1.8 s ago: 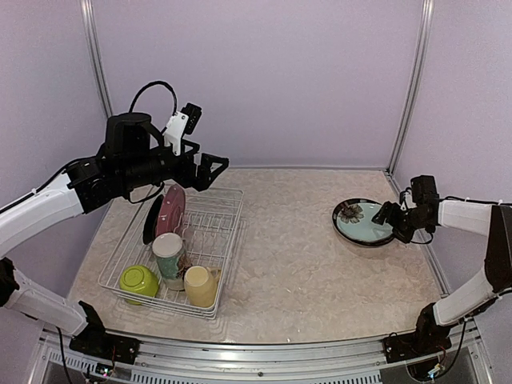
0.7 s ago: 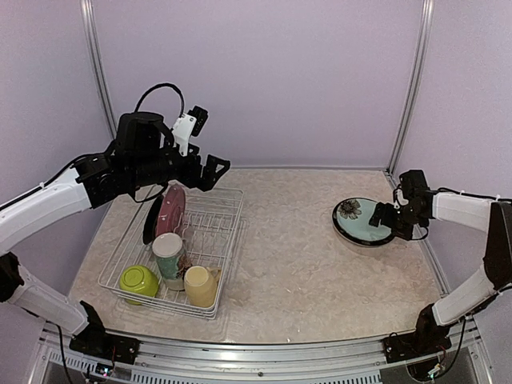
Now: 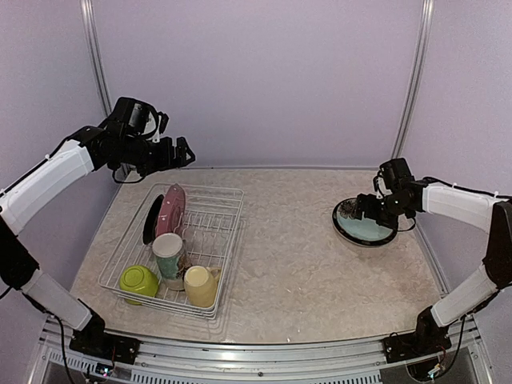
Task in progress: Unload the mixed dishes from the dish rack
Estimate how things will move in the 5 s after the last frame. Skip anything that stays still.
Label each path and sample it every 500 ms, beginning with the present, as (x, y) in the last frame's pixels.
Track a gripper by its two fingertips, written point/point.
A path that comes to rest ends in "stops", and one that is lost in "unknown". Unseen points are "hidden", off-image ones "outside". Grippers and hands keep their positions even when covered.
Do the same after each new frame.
pink polka dot plate: (170, 214) (170, 214) (170, 214) (169, 214) (166, 210) (163, 199) (170, 183) (211, 197) (240, 210) (246, 207) (242, 201)
robot's left gripper: (166, 165)/(195, 158) (164, 186)/(189, 180) (169, 199)/(185, 196) (171, 201)/(178, 201) (172, 200)/(178, 200) (161, 180)/(166, 179) (164, 163)/(168, 162) (206, 188)/(209, 192) (250, 214)/(252, 223) stops
robot's right gripper: (352, 214)/(377, 221) (341, 212)/(367, 218) (341, 215)/(367, 220) (342, 216)/(368, 222) (342, 215)/(368, 222) (336, 211)/(362, 217) (330, 210)/(356, 217) (319, 202)/(342, 212) (313, 187)/(332, 202) (267, 192)/(279, 212) (254, 194)/(257, 207)

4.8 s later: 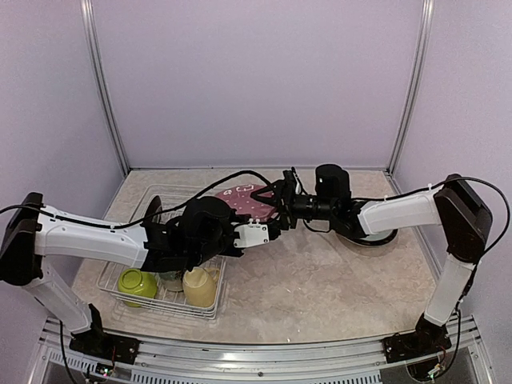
pink polka dot plate: (245, 203) (238, 198) (258, 199) (296, 192) (335, 191) (364, 206) (367, 210) (366, 210) (368, 218) stops
robot's left gripper: (249, 216)/(250, 223) (247, 211)/(248, 223) (246, 196)/(256, 237) (221, 170)/(244, 206) (167, 133)/(199, 147) (148, 136)/(179, 136) (153, 143)/(181, 141) (154, 145)/(180, 140) (155, 148)/(181, 143) (156, 147)/(181, 142) (154, 145)/(179, 137)
robot's right gripper: (253, 195)/(259, 212) (254, 198)/(255, 205) (268, 207)/(270, 212) (304, 196)/(307, 201) (346, 189)/(349, 194) (375, 204)/(378, 210) (379, 208)/(381, 214) (377, 206)/(380, 214) (375, 214)/(385, 231) (375, 214)/(390, 233) (372, 210)/(392, 227)

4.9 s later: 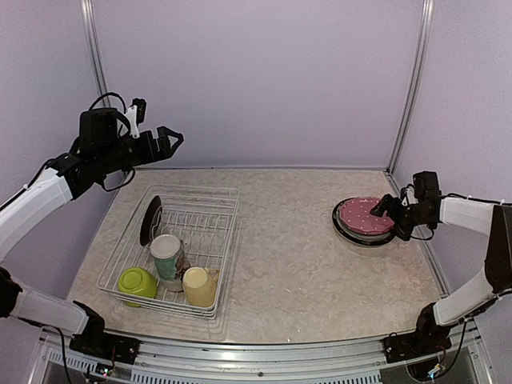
small red flower plate: (150, 221) (150, 221) (150, 221) (150, 221) (150, 221) (150, 221) (150, 221) (150, 221) (150, 222) (148, 216) (143, 203)
robot's left gripper: (156, 145)/(181, 138) (152, 146)/(175, 135) (163, 142)/(178, 122) (169, 141)/(174, 112) (135, 131)/(153, 111) (133, 187)/(155, 177) (143, 206)/(163, 203) (147, 215)/(160, 214) (153, 216)/(157, 216) (151, 214)/(154, 214) (145, 200)/(148, 200)
robot's right gripper: (371, 211)/(390, 229) (373, 215)/(395, 231) (373, 210)/(396, 225) (375, 209)/(398, 224) (363, 202)/(388, 216) (362, 195)/(390, 205) (375, 189)/(402, 199) (369, 195)/(396, 205) (368, 198)/(394, 208) stops

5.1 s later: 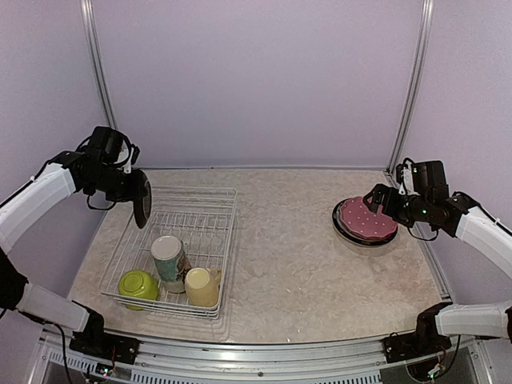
small red flower plate: (142, 199) (188, 128) hidden hidden (241, 186) (245, 191) (251, 194) (272, 200) (324, 198) (368, 203) (374, 215)
robot's left gripper: (143, 193)/(146, 193) (189, 131)/(192, 132) (223, 175)/(225, 178) (232, 187)/(234, 191) (241, 200)/(243, 204) (246, 206)/(247, 210) (244, 201)/(249, 218) (242, 189)/(256, 223) (226, 168)/(248, 202) (218, 159)/(243, 190) (221, 164)/(244, 195)
robot's right gripper: (364, 199)/(389, 211) (356, 199)/(380, 211) (323, 203)/(346, 217) (278, 181)/(295, 203) (258, 167)/(273, 192) (248, 185)/(255, 198) (252, 194)/(254, 197) (275, 201)/(276, 203) (336, 194)/(337, 197) (384, 206)/(386, 209) (382, 216)/(384, 219)

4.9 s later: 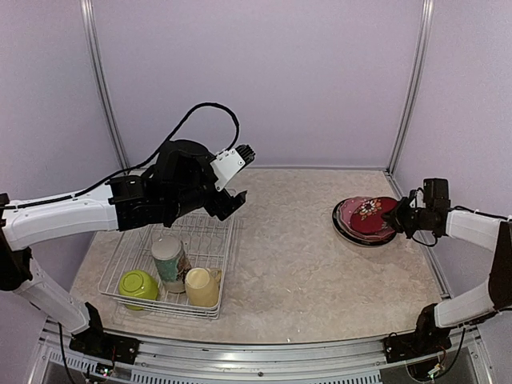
tall teal and white patterned mug: (170, 263) (170, 263) (170, 263) (170, 263) (170, 263) (170, 263) (170, 263) (170, 263) (170, 263) (170, 264) (157, 238)
robot's left gripper: (220, 162)/(244, 194) (221, 165)/(244, 196) (222, 166)/(245, 198) (223, 167)/(246, 199) (223, 165)/(247, 198) (217, 155)/(246, 183) (150, 189)/(182, 188) (149, 244)/(183, 241) (153, 260)/(188, 263) (156, 262)/(186, 265) (141, 237)/(171, 237)
robot's right gripper: (383, 215)/(385, 217) (379, 212)/(382, 218) (378, 207)/(391, 220) (377, 212)/(395, 224) (382, 208)/(404, 222) (393, 202)/(419, 216) (386, 202)/(410, 216) (382, 198)/(405, 212) (381, 201)/(403, 215) (381, 201)/(403, 216) (377, 201)/(398, 216)

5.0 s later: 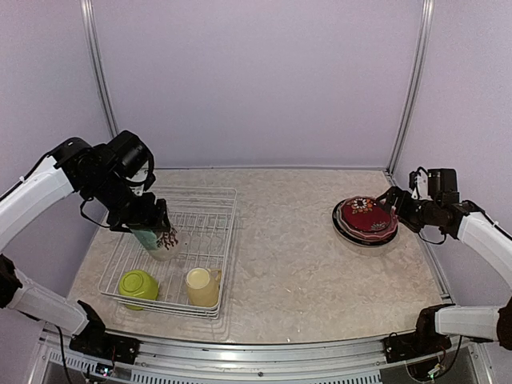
tall teal and white patterned mug: (156, 235) (178, 177) (211, 164) (225, 180) (226, 186) (226, 187) (251, 189) (301, 198) (336, 228) (375, 247) (389, 258)
robot's left gripper: (138, 230)/(168, 229) (161, 180)/(183, 167) (201, 171)/(215, 152) (219, 188)/(228, 167) (220, 197)/(227, 176) (222, 194)/(227, 173) (214, 193)/(222, 171) (196, 173)/(209, 156) stops
robot's right gripper: (376, 201)/(397, 216) (337, 202)/(357, 216) (267, 183)/(275, 199) (248, 174)/(250, 184) (242, 181)/(241, 187) (242, 178)/(242, 179) (260, 182)/(259, 183) (302, 186)/(304, 187) (326, 219)/(328, 218) (367, 243)/(369, 243) (379, 248)/(381, 249)

